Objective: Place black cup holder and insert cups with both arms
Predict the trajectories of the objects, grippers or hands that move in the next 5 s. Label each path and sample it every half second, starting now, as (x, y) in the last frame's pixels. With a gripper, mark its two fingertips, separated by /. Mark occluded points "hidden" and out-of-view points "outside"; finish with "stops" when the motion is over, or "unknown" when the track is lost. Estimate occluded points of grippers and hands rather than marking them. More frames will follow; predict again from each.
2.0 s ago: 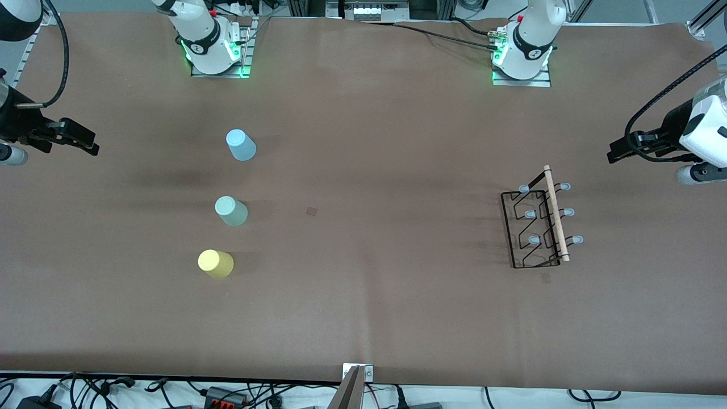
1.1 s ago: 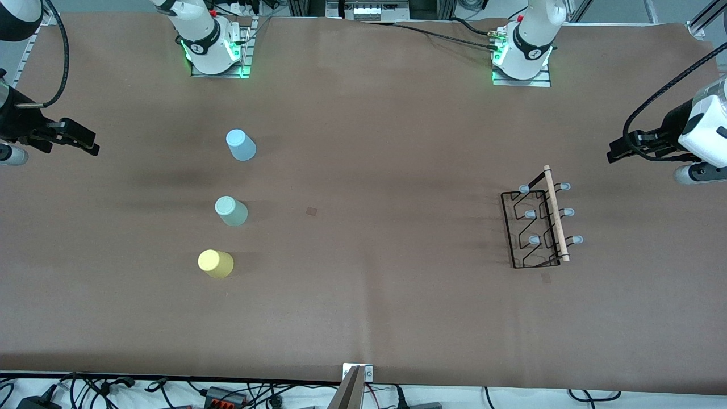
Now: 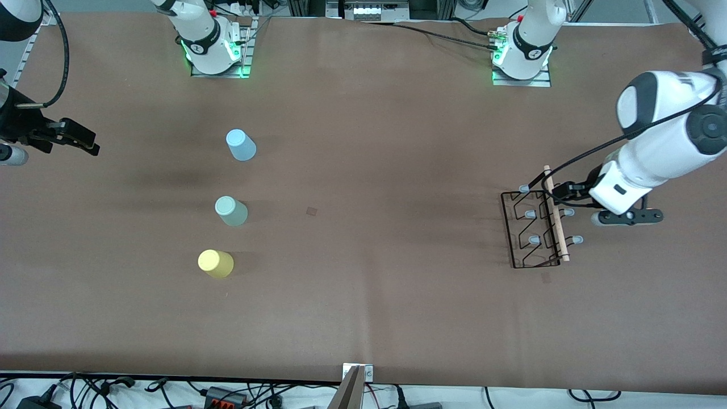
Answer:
black wire cup holder with wooden handle: (540, 222) (540, 222) (540, 222) (537, 221) (517, 215) (471, 207) (394, 205) (358, 210) (345, 211) (338, 211) (338, 211)
pale green cup: (232, 210) (232, 210) (232, 210) (232, 210) (232, 210) (232, 210) (232, 210) (230, 212) (227, 216) (229, 208) (266, 182)
robot's left gripper: (556, 201)/(591, 200) (541, 204)/(574, 203) (539, 207)/(565, 206) (546, 207)/(555, 207) (537, 204)/(543, 204) (472, 187)/(478, 187) (392, 178)/(398, 178) (336, 190)/(341, 191) (330, 192)/(336, 192) (332, 199)/(342, 199) (413, 220)/(441, 216)
robot's right gripper: (52, 150)/(95, 152) (52, 150)/(96, 153) (54, 153)/(97, 155) (93, 175)/(132, 176) (175, 205)/(208, 205) (193, 208)/(225, 209) (205, 206)/(235, 209) (209, 205)/(239, 208) (215, 207)/(235, 209) (209, 201)/(231, 202) (249, 175)/(272, 177)

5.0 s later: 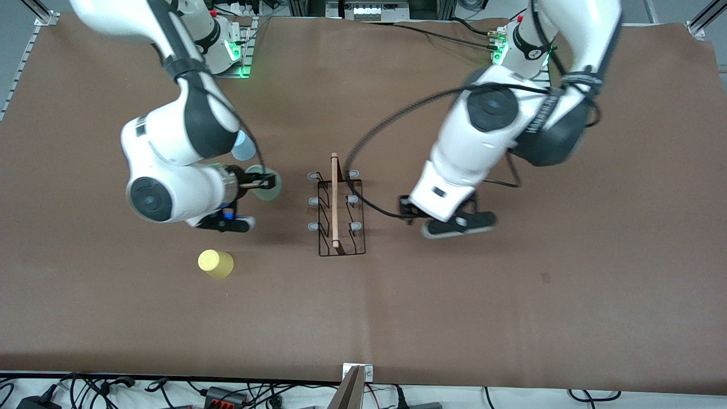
pale green cup: (265, 183) (295, 169) (303, 170) (311, 172) (318, 185) stops
yellow cup: (216, 264) (216, 264) (216, 264) (216, 264) (216, 264) (216, 264) (216, 264) (216, 264) (215, 263) (251, 250) (288, 237)
robot's left gripper: (408, 219)/(435, 215) (534, 215)/(568, 210) (619, 173)/(660, 170) (597, 166)/(643, 163) (609, 164)/(654, 159) (595, 150)/(636, 144) (606, 156)/(646, 150) (613, 155)/(655, 149) stops
robot's right gripper: (246, 176)/(269, 178) (279, 162)/(303, 165) (291, 161)/(314, 165) (298, 164)/(320, 168) (296, 171)/(325, 177) (247, 197)/(280, 209) (192, 258)/(224, 267) (191, 263)/(223, 266) (196, 263)/(218, 264) (220, 254)/(244, 252) (276, 233)/(300, 230)

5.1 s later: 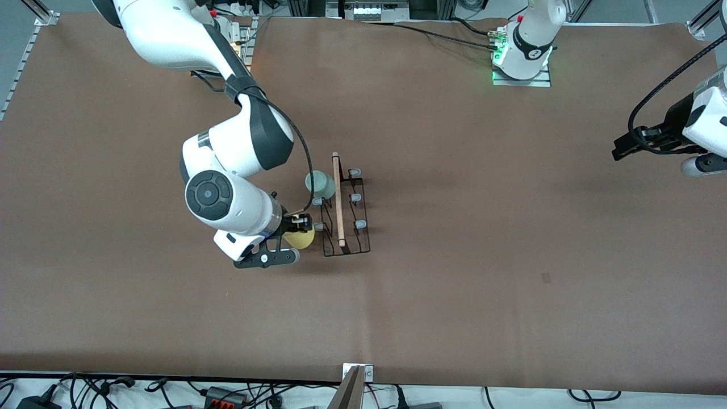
yellow cup: (298, 234) (301, 233) (309, 234) (314, 236) (317, 237) (322, 230) stops
robot's right gripper: (280, 231)/(304, 229) (280, 229)/(304, 228) (290, 230)/(314, 228) (295, 233)/(319, 231) (298, 234)/(321, 232) (296, 235)/(326, 232) (256, 235)/(293, 235) (145, 238)/(186, 241) (56, 212)/(98, 217) (40, 181)/(85, 183) (54, 172)/(96, 174)

